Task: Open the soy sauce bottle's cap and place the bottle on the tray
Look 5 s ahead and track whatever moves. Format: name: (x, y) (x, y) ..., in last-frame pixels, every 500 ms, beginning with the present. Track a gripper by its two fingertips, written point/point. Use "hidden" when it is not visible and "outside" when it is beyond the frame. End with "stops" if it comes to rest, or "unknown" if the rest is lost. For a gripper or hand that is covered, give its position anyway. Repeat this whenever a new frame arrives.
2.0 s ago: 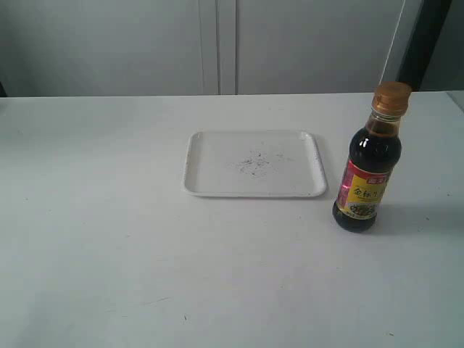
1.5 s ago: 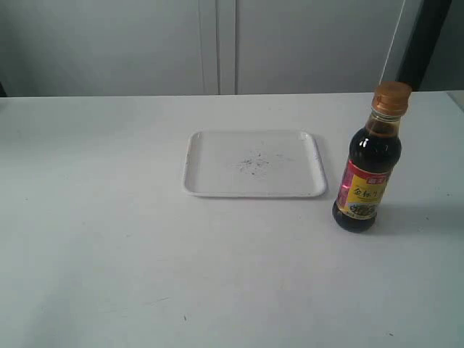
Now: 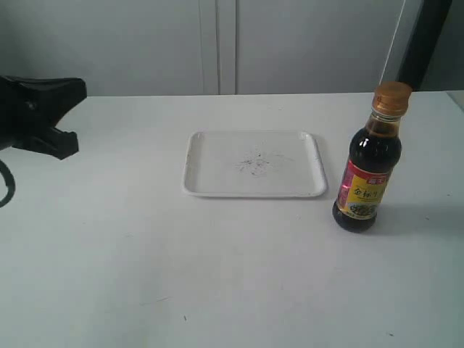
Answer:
robot's left gripper: (85, 84)/(88, 85) (181, 92)/(183, 93) (232, 92)/(254, 112) (282, 105)/(316, 153) (336, 107)/(372, 153) (377, 104)/(416, 144) (392, 114)/(432, 151) (360, 100)/(397, 131) (374, 106)/(416, 143) (384, 91)/(431, 127) (381, 122)/(423, 155)

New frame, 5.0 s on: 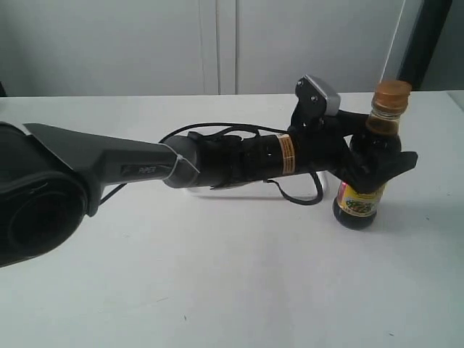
robot's left gripper: (381, 122)/(423, 155) (376, 145)/(416, 178) (373, 166)/(405, 194) (375, 166)/(401, 193) (377, 168)/(401, 197) stops
robot's right gripper: outside outside outside outside outside outside outside (458, 37)/(458, 37) (433, 104)/(433, 104) (412, 92)/(412, 92) (408, 91)/(408, 91)

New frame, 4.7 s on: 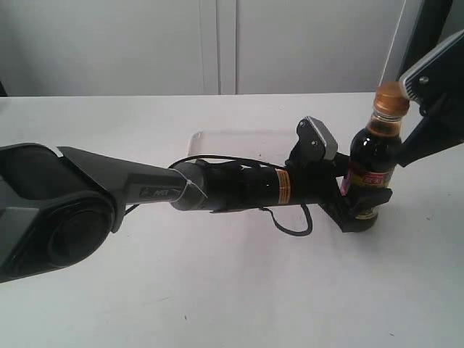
soy sauce bottle with orange flip cap: (373, 159) (373, 159) (373, 159) (373, 159) (375, 152) (377, 146) (355, 111) (288, 75) (243, 76) (236, 90) (240, 100)
robot's left gripper: (375, 169)/(400, 198) (375, 170)/(400, 198) (374, 170)/(399, 198) (375, 169)/(399, 198) (374, 165)/(399, 194) (375, 161)/(400, 191) (382, 113)/(409, 144) (288, 87)/(311, 110) (249, 75)/(273, 92) (239, 96)/(264, 110) (248, 103)/(275, 117)
robot's right gripper: (409, 92)/(409, 92) (406, 85)/(406, 85) (366, 47)/(366, 47) (440, 35)/(440, 35) outside outside outside outside (461, 120)/(461, 120) (427, 121)/(427, 121) (426, 120)/(426, 120)

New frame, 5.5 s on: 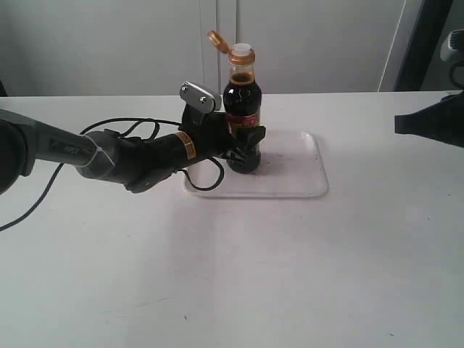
robot's left gripper: (244, 115)/(270, 126) (245, 113)/(274, 126) (247, 89)/(286, 109) (238, 66)/(280, 90) (229, 21)/(277, 49) outside/(267, 29) outside (9, 30)/(12, 33) outside outside outside
robot's right gripper: (426, 120)/(426, 120) (426, 120)/(426, 120) (426, 120)/(426, 120) (426, 121)/(426, 121) (426, 124)/(426, 124) (426, 124)/(426, 124) (426, 124)/(426, 124) (407, 125)/(407, 125) (414, 139)/(414, 139) (457, 180)/(457, 180) outside

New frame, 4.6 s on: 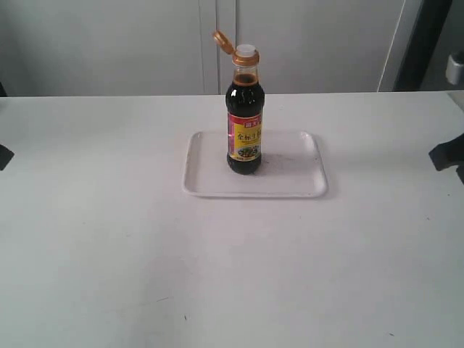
robot's right gripper: (458, 177)/(458, 177) outside outside outside outside outside stops

